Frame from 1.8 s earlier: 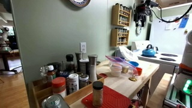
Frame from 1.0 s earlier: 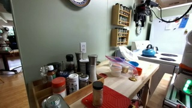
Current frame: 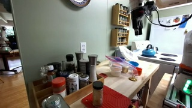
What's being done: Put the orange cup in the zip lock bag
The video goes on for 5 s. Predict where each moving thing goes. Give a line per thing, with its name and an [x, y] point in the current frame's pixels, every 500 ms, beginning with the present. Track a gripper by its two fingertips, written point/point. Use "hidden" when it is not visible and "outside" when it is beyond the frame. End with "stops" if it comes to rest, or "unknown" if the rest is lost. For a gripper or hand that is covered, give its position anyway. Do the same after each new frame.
gripper: [140, 35]/[137, 35] [132, 37]/[128, 38] [124, 52]/[122, 53] [118, 58]/[118, 58] [117, 59]/[117, 59] [117, 59]/[117, 59] [119, 59]/[118, 59] [121, 59]/[120, 59] [123, 57]/[119, 61] [124, 56]/[119, 62] [125, 56]/[119, 61]

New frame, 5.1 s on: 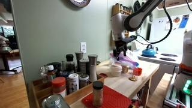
orange cup: [137, 71] [137, 71] [137, 71] [137, 71] [137, 71] [137, 71] [138, 71] [135, 67] [133, 61] [130, 52] [128, 51]
gripper: [125, 56]/[118, 60] [124, 53]/[117, 56] [125, 53]/[117, 56] [134, 52]/[126, 55] [143, 59]/[136, 62] [143, 65]/[137, 67] [141, 69]/[139, 70] [139, 69]/[139, 69] [136, 62]/[136, 62] [133, 49]/[133, 49] [130, 48]/[130, 48]

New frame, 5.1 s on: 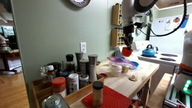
orange cup: [127, 52] [117, 57] [115, 56] [118, 55] [121, 55] [121, 60] [117, 61] [117, 61] [117, 62] stops
gripper: [129, 50]/[129, 50] [120, 55]/[120, 56] [118, 54]/[118, 54] [122, 53]/[122, 53] [124, 53]/[124, 53] [125, 57]/[124, 57] [121, 59]/[120, 59] [120, 59]/[119, 59] [121, 61]/[121, 61] [123, 60]/[119, 62] [124, 57]/[116, 60]

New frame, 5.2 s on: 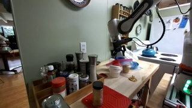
orange cup: [116, 64] [116, 64] [116, 64] [116, 64] [116, 64] [116, 64] [115, 63] [114, 62] [112, 60] [113, 58] [114, 59]
clear zip lock bag: [122, 65] [122, 65] [122, 65] [122, 65] [122, 65] [122, 65] [122, 63] [122, 61] [122, 58] [124, 56] [125, 57]
gripper: [123, 56]/[116, 59] [125, 55]/[118, 58] [127, 55]/[121, 59] [127, 58]/[123, 61] [127, 60]/[125, 62] [126, 61]/[126, 61] [124, 57]/[124, 57] [123, 51]/[123, 51] [121, 49]/[121, 49] [122, 46]/[122, 46] [123, 47]/[123, 47]

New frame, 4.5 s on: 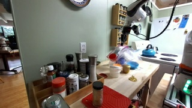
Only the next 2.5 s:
orange cup: [113, 57] [114, 59] [116, 61] [118, 62] stops
clear zip lock bag: [124, 56] [125, 57] [125, 60] [125, 63] stops
gripper: [122, 46]/[122, 46] [123, 47]/[123, 47] [125, 52]/[125, 52] [127, 52]/[124, 52] [125, 51]/[121, 51] [125, 45]/[120, 45]

